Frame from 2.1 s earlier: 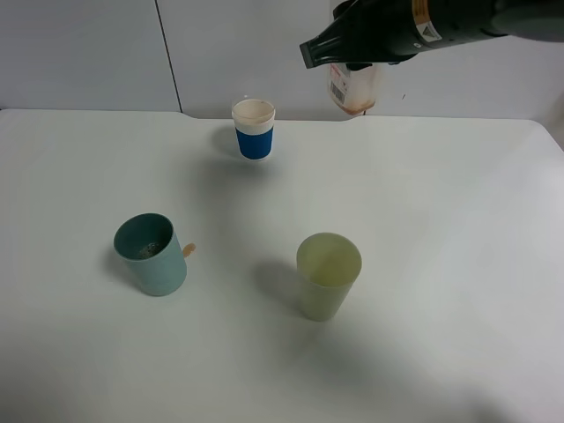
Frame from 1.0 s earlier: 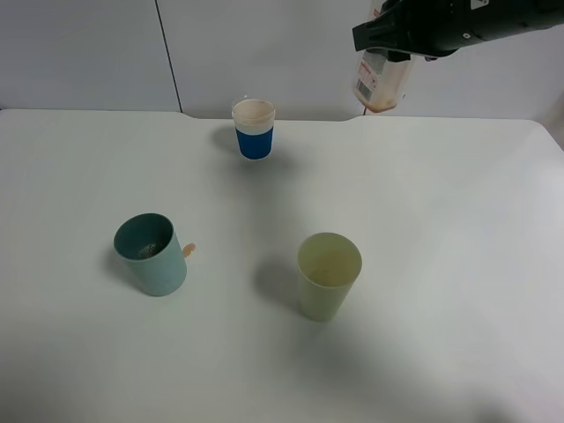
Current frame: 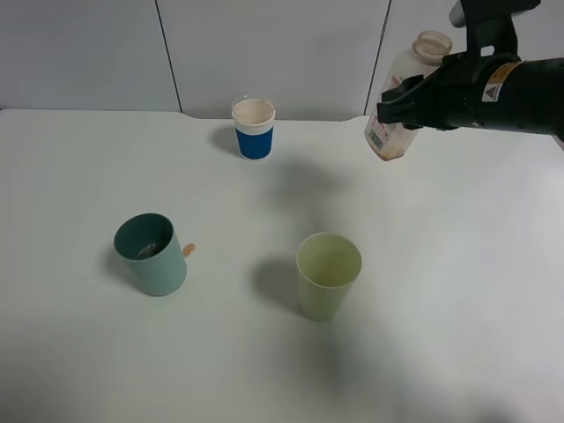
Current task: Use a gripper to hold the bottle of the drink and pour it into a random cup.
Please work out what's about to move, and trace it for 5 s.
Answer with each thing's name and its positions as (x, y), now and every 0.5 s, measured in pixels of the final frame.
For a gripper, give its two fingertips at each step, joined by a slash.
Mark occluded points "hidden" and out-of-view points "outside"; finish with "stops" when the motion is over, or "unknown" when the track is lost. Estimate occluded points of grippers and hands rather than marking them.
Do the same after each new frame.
clear plastic drink bottle: (407, 97) (390, 128) (391, 118) (387, 135) (382, 156) (380, 168) stops
black robot gripper: (381, 113)/(401, 87) (366, 141)/(388, 118) (365, 131)/(388, 107) (361, 147)/(382, 125) (357, 169)/(376, 147) (354, 181)/(372, 160) (354, 183)/(371, 160) (359, 182)/(357, 159) (381, 130)/(369, 107) (444, 75)/(420, 44) outside

